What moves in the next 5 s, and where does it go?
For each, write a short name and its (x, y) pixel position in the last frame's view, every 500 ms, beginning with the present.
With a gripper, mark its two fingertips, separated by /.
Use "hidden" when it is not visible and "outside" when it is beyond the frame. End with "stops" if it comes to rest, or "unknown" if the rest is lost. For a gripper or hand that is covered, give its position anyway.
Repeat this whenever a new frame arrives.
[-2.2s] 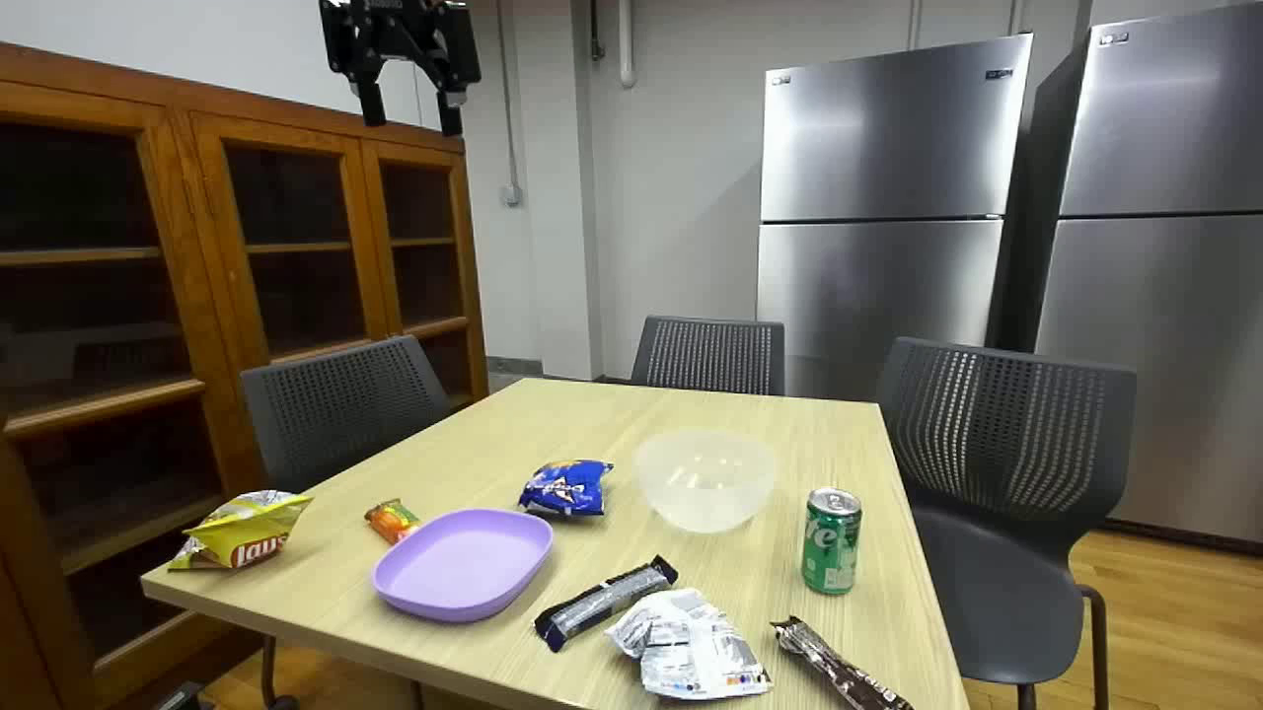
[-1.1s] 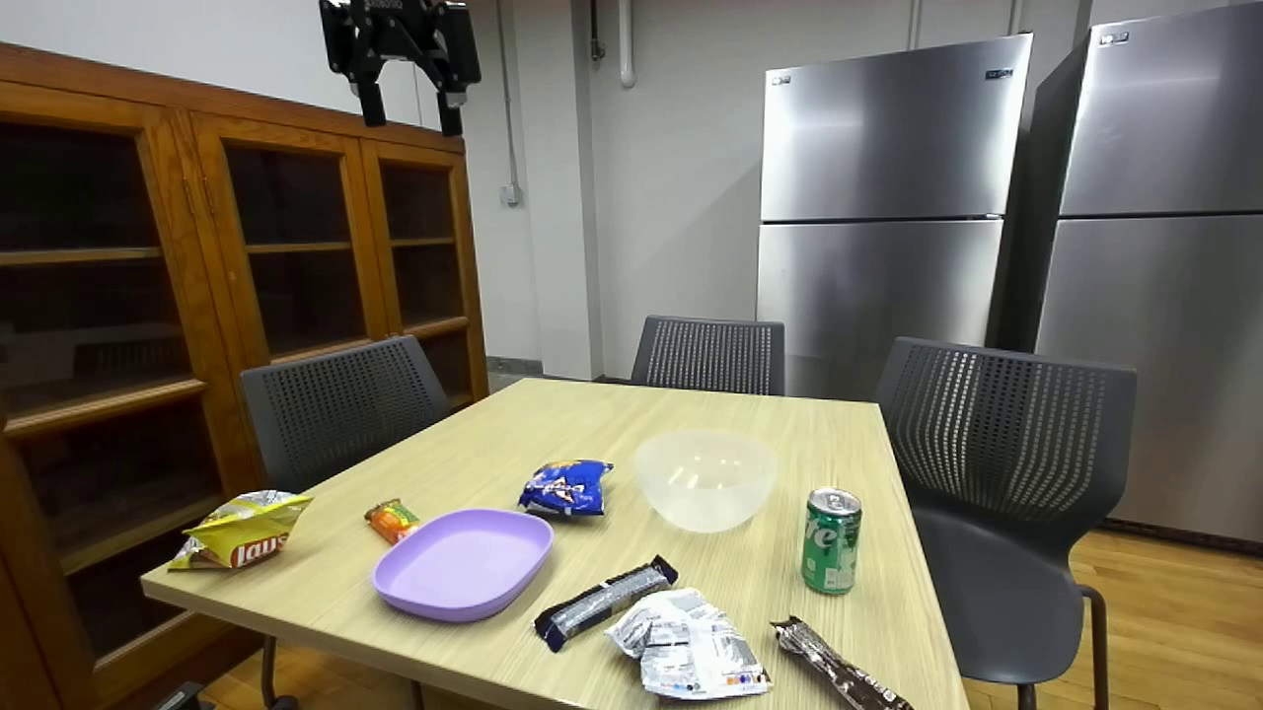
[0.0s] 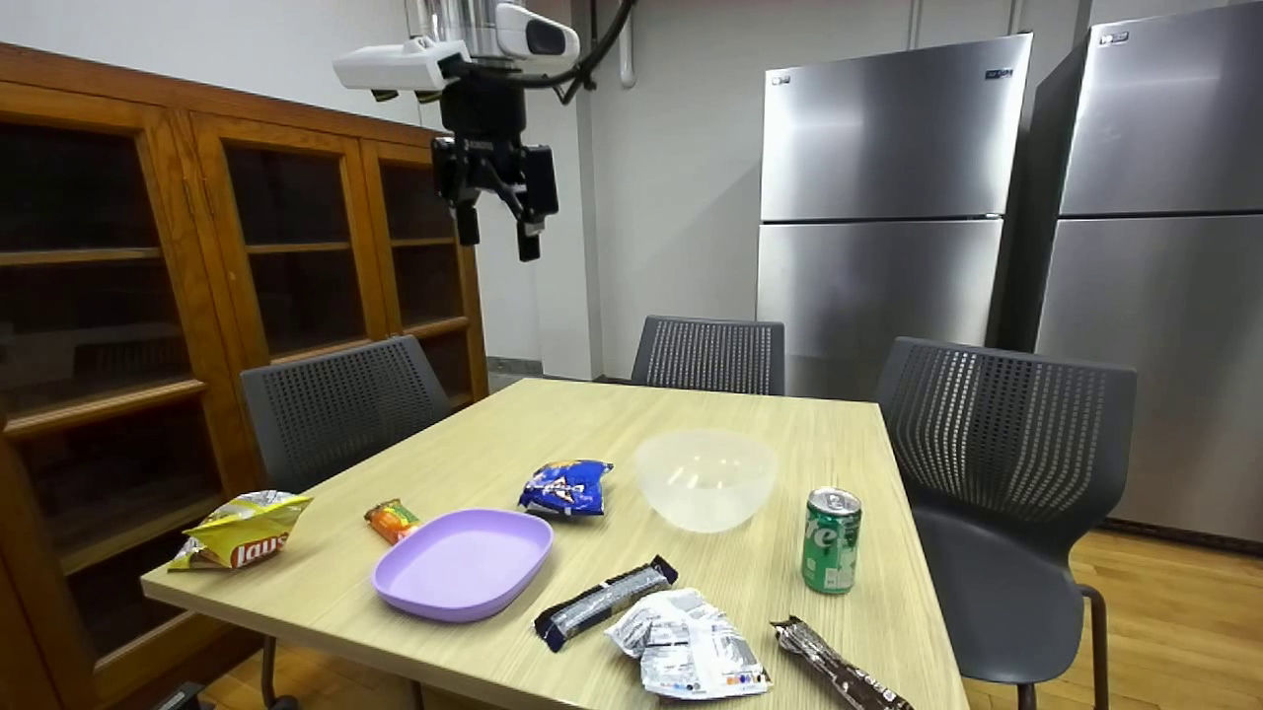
gripper: (532, 257)/(472, 245) (547, 334)/(502, 318) (560, 411)/(526, 394) (562, 428)/(529, 411) (564, 429)/(530, 411) (577, 480)/(546, 456) (594, 533)/(564, 506) (604, 582)/(574, 554) (611, 616)/(581, 587) (611, 625)/(581, 597) (605, 620)/(589, 605)

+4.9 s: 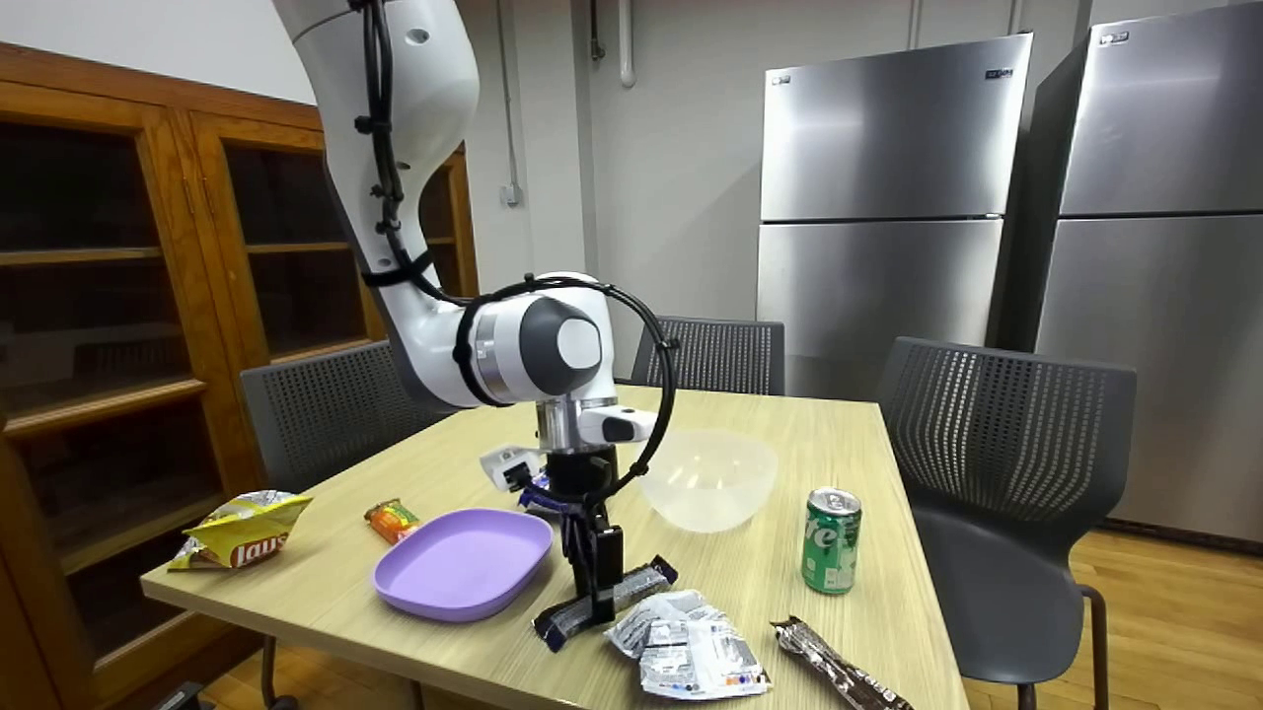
black snack bar: (606, 602) (607, 600) (626, 574) (584, 544) (542, 513) (516, 513) (501, 534) (493, 559) stops
gripper: (606, 621)/(587, 603) (606, 617)/(597, 609) (624, 590)/(615, 583) (607, 540)/(598, 534) (553, 510)/(542, 506) (516, 514)/(504, 512) (512, 529)/(497, 528) (523, 527)/(481, 525) (542, 515)/(492, 512) (580, 509)/(532, 501) (609, 542)/(564, 524)

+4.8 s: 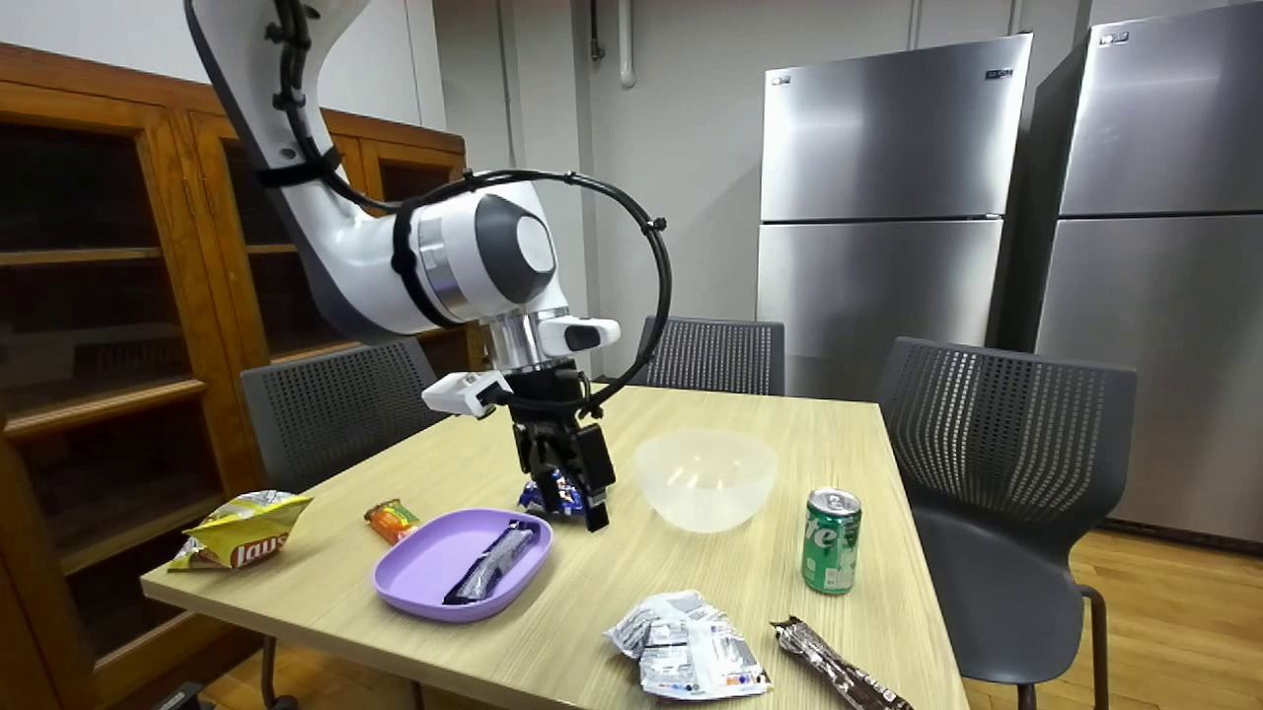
white chip bag: (689, 645) (689, 645) (689, 645) (689, 645) (689, 645) (689, 645) (689, 648) (698, 657) (706, 634) (714, 603) (721, 568)
gripper: (600, 525)/(554, 512) (621, 562)/(577, 539) (622, 564)/(578, 540) (628, 592)/(585, 562) (655, 625)/(616, 582) (665, 651)/(632, 602) (683, 665)/(651, 616) (682, 669)/(666, 643) (677, 656)/(677, 655) (687, 631)/(686, 630) (697, 566)/(697, 566)

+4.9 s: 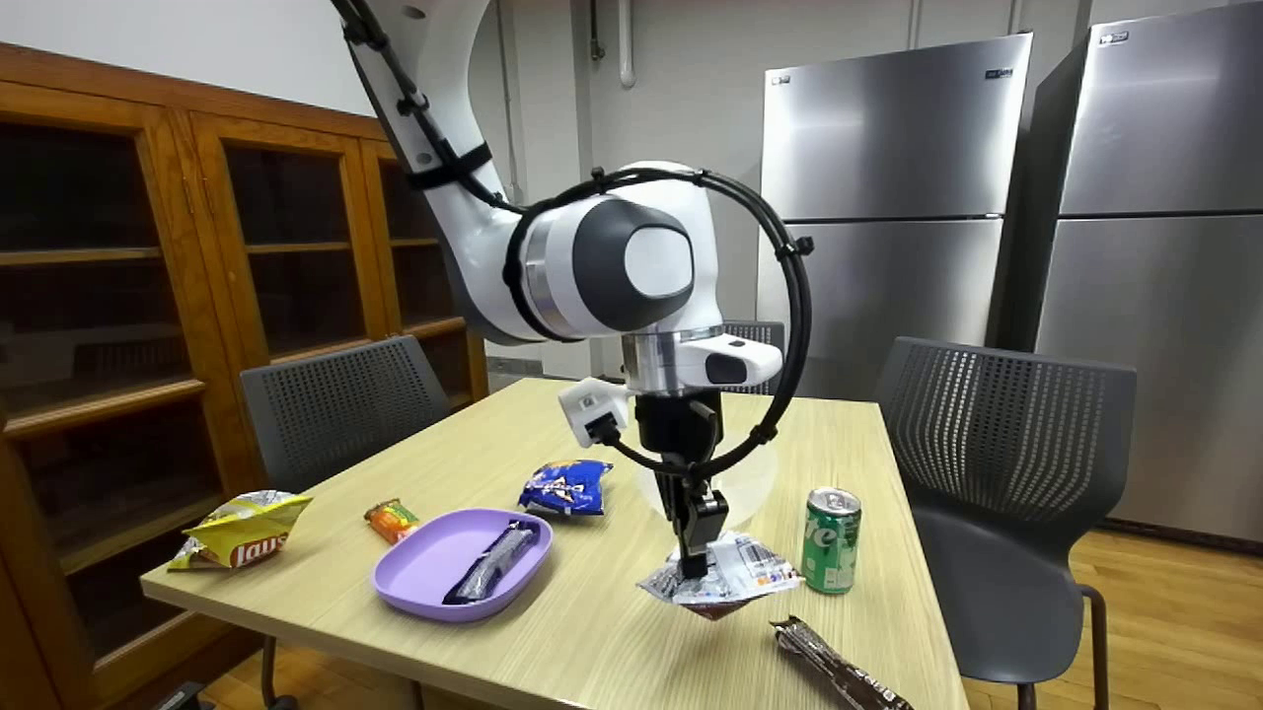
white chip bag: (720, 576) (726, 513) (725, 461) (715, 429) (720, 449) (725, 468) (725, 483) (717, 492) stops
gripper: (697, 575)/(696, 575) (702, 516)/(702, 516) (705, 463)/(705, 462) (696, 434)/(695, 434) (705, 433)/(705, 433) (711, 442)/(710, 441) (725, 449)/(707, 440) (742, 452)/(704, 432) (743, 462)/(702, 440) (741, 505)/(702, 474) (731, 568)/(708, 526)

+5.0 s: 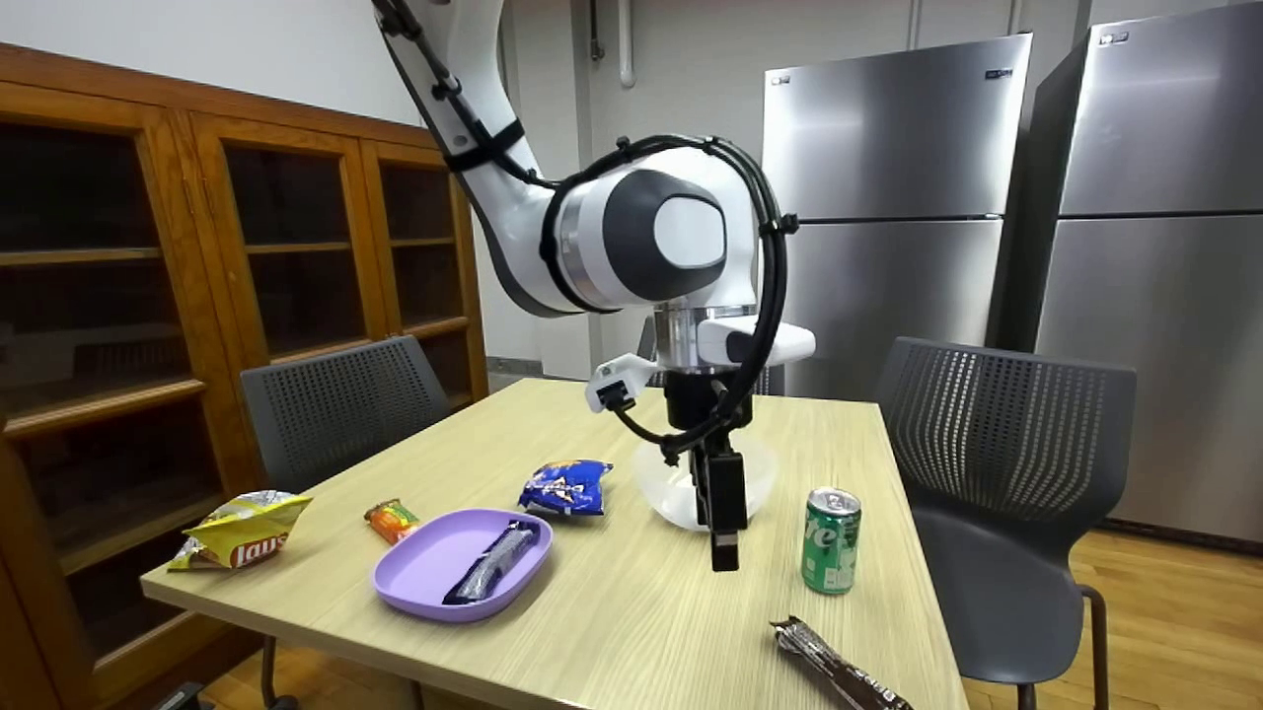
brown chocolate bar: (843, 671) (843, 671) (843, 671) (843, 671) (843, 671) (843, 671) (843, 671) (843, 671) (853, 669) (858, 667) (864, 653)
gripper: (731, 568)/(708, 526) (721, 603)/(713, 555) (719, 601)/(712, 554) (720, 609)/(717, 562) (748, 637)/(761, 586) (771, 659)/(795, 611) (792, 676)/(821, 630) (809, 693)/(838, 647) (827, 681)/(843, 655) (836, 678)/(841, 670) (845, 667)/(849, 658)

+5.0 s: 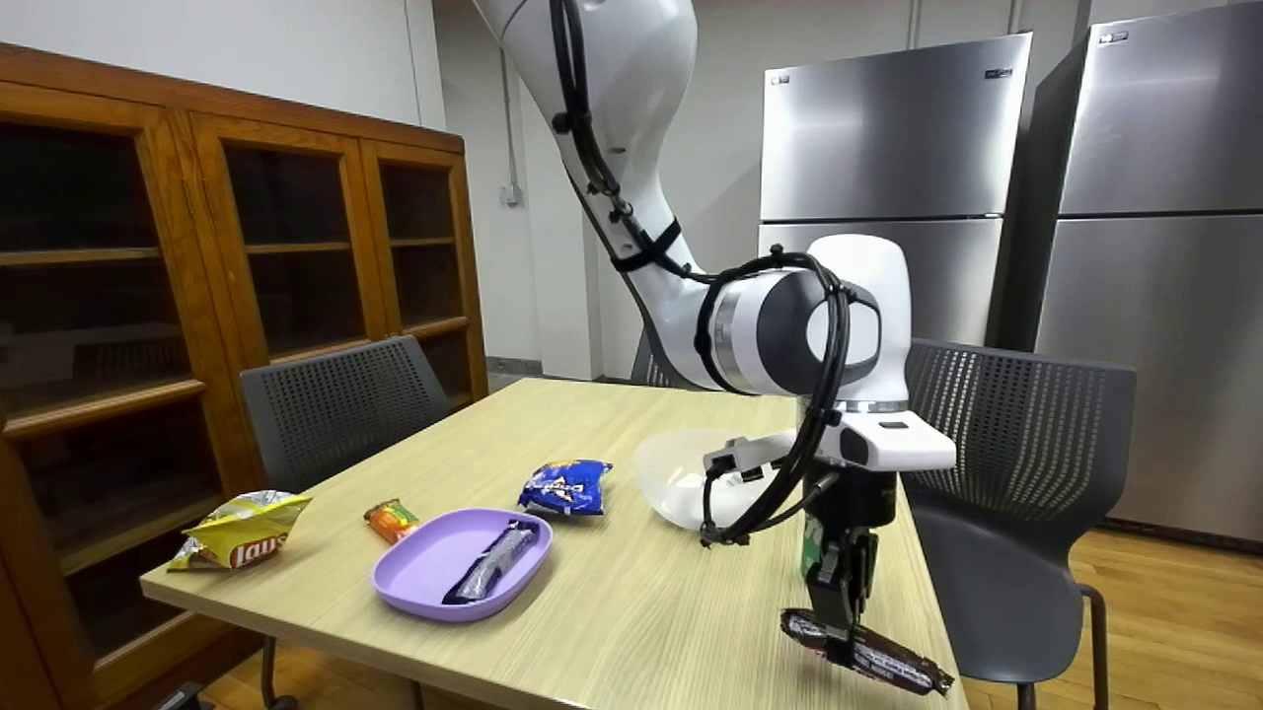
brown chocolate bar: (864, 653) (827, 608) (766, 566) (697, 529) (651, 499) (621, 493) (579, 493) (546, 498) (524, 512) (513, 532) (509, 536)
gripper: (845, 667)/(849, 658) (813, 628)/(814, 619) (755, 586)/(754, 578) (691, 549)/(687, 542) (647, 511)/(639, 505) (625, 508)/(614, 504) (585, 505)/(573, 503) (550, 511)/(538, 509) (526, 522)/(514, 521) (517, 543)/(506, 541) (513, 549)/(501, 546)

